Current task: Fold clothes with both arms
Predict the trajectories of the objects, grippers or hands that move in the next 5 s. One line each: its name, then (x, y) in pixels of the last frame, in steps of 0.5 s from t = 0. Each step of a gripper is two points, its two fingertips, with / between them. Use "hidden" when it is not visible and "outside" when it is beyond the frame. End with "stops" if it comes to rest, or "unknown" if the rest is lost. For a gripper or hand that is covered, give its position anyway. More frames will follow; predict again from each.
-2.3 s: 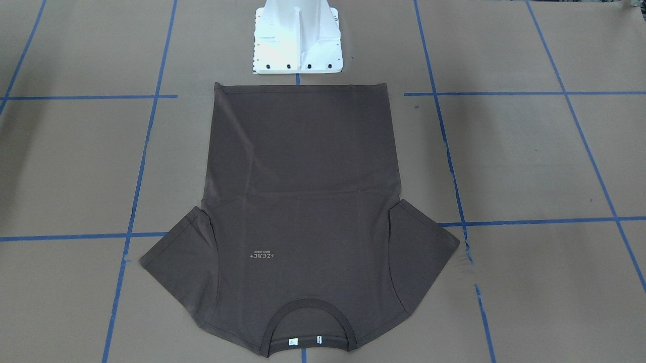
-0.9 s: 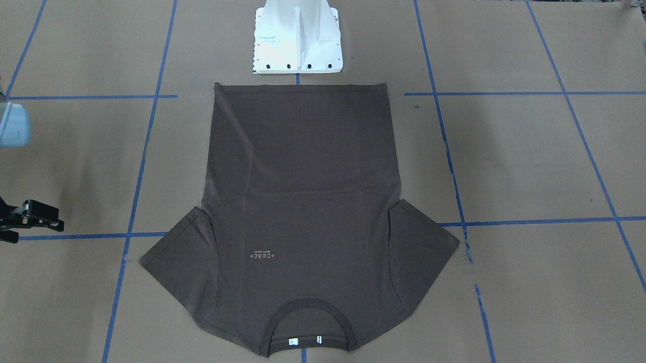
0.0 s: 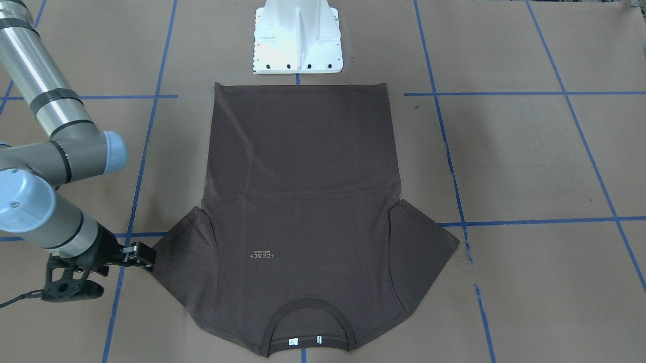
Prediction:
robot's left gripper: outside outside outside outside outside outside outside outside outside outside (619, 225)/(576, 214)
robot's right gripper: (149, 268)/(108, 273) (167, 265)/(128, 268) (169, 264)/(131, 267) (168, 260)/(133, 262) (163, 260)/(135, 261) (160, 261)/(143, 262) (161, 262)/(161, 262) (206, 264)/(206, 264) (264, 259)/(264, 259) (273, 258)/(257, 262) (231, 245)/(189, 250)

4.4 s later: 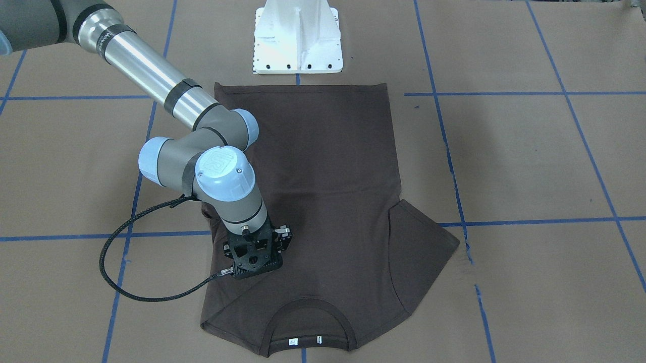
robot's left gripper: outside (635, 222)/(591, 211) (527, 224)/(490, 222) (481, 226)/(447, 228) (474, 234)/(441, 238) (471, 238)/(441, 241) (466, 239)/(439, 242) (459, 241)/(441, 243) (443, 241)/(442, 241) (404, 246)/(403, 246) (359, 240)/(358, 240)
robot's right gripper: (273, 258)/(260, 261) (241, 248)/(201, 253) (163, 229)/(120, 236) (140, 218)/(97, 223) (146, 215)/(102, 221) stops

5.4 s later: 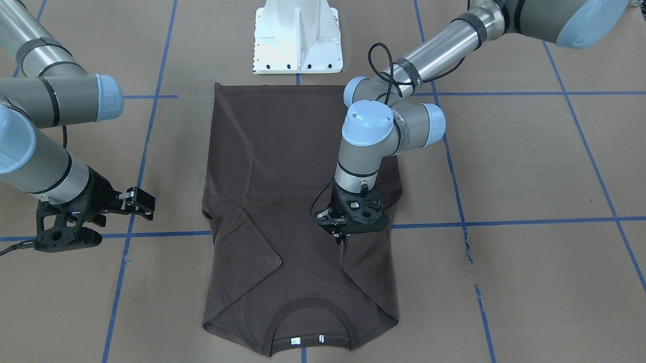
robot's left gripper: (340, 242)/(339, 242) (346, 243)/(326, 244) (374, 207)/(337, 207) (407, 162)/(369, 157) (411, 156)/(373, 151) (411, 155)/(373, 150) (411, 155)/(373, 150) (412, 156)/(374, 151) (416, 154)/(378, 151) (401, 111)/(370, 114) (388, 81)/(363, 88)
robot's right gripper: (151, 216)/(108, 222) (153, 214)/(110, 221) (163, 183)/(123, 187) (201, 121)/(167, 119) (226, 87)/(196, 85) (229, 86)/(201, 84) (226, 87)/(207, 85) (219, 87)/(213, 87) (216, 88)/(215, 88) (215, 90)/(215, 90) (221, 89)/(220, 89)

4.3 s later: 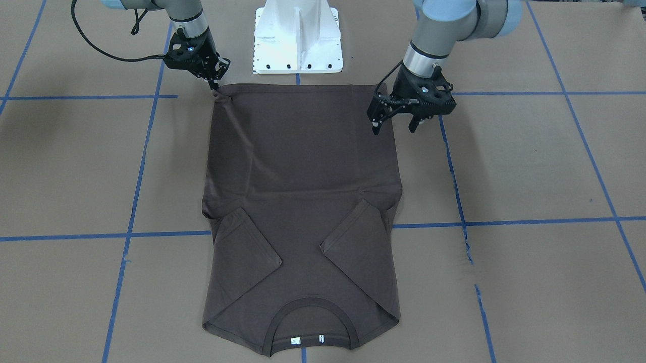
dark brown T-shirt: (302, 216) (302, 216) (302, 216) (302, 216) (302, 216) (302, 216) (302, 216) (302, 196) (302, 176) (303, 179) (305, 192)
robot's left gripper: (410, 134)/(376, 135) (392, 89)/(364, 95) (387, 79)/(364, 86) (388, 81)/(367, 88) (389, 84)/(370, 91) (389, 86)/(375, 91) (382, 87)/(381, 87) (379, 68)/(378, 68) (371, 37)/(370, 37) (370, 16)/(370, 16) (380, 46)/(380, 46)
robot's right gripper: (215, 89)/(215, 89) (218, 90)/(218, 90) (222, 90)/(222, 90) (223, 90)/(223, 90) (222, 91)/(222, 91) (222, 92)/(221, 92) (221, 92)/(221, 92) (217, 83)/(217, 83) (207, 45)/(206, 45) (200, 37)/(200, 37) (198, 85)/(197, 85)

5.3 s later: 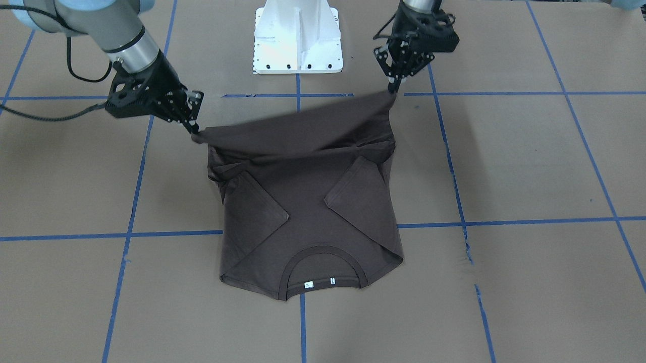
dark brown T-shirt: (306, 200) (306, 209) (306, 219) (306, 219) (306, 220) (306, 220) (306, 220) (306, 220) (306, 220) (306, 220) (290, 208)
robot's left gripper: (392, 90)/(391, 90) (416, 152)/(415, 152) (426, 204)/(425, 204) (423, 229)/(422, 229) (424, 237)/(423, 237) (423, 238)/(420, 238) (431, 234)/(402, 238) (428, 226)/(390, 230) stops
robot's right gripper: (196, 131)/(196, 131) (198, 198)/(197, 198) (196, 249)/(195, 248) (204, 261)/(203, 261) (205, 265)/(204, 265) (211, 263)/(206, 263) (219, 230)/(190, 230) (212, 177)/(179, 178) (224, 171)/(194, 173) (222, 175)/(202, 176) (214, 176)/(214, 176)

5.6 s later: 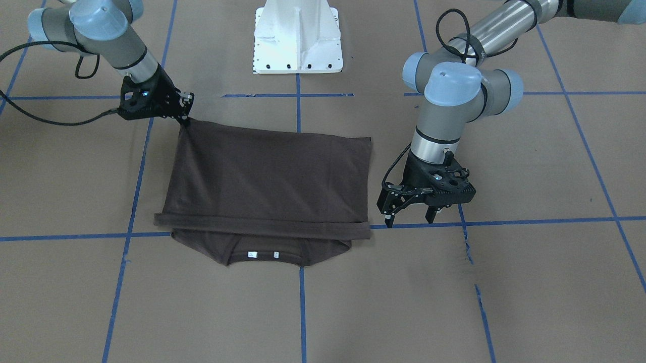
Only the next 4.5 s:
dark brown T-shirt: (268, 192) (256, 178) (245, 163) (235, 151) (235, 151) (236, 151) (239, 152) (242, 154) (254, 161) (290, 188)
robot's left gripper: (427, 223)/(389, 226) (417, 212)/(380, 214) (380, 163)/(347, 166) (350, 120)/(324, 129) (348, 120)/(325, 129) (349, 126)/(329, 134) (346, 129)/(332, 136) (341, 136)/(340, 136) (359, 158)/(359, 159) (388, 230)/(388, 230)
robot's right gripper: (186, 122)/(186, 122) (189, 60)/(185, 61) (204, 67)/(177, 74) (201, 79)/(169, 87) (203, 81)/(170, 90) (202, 84)/(170, 93) stops

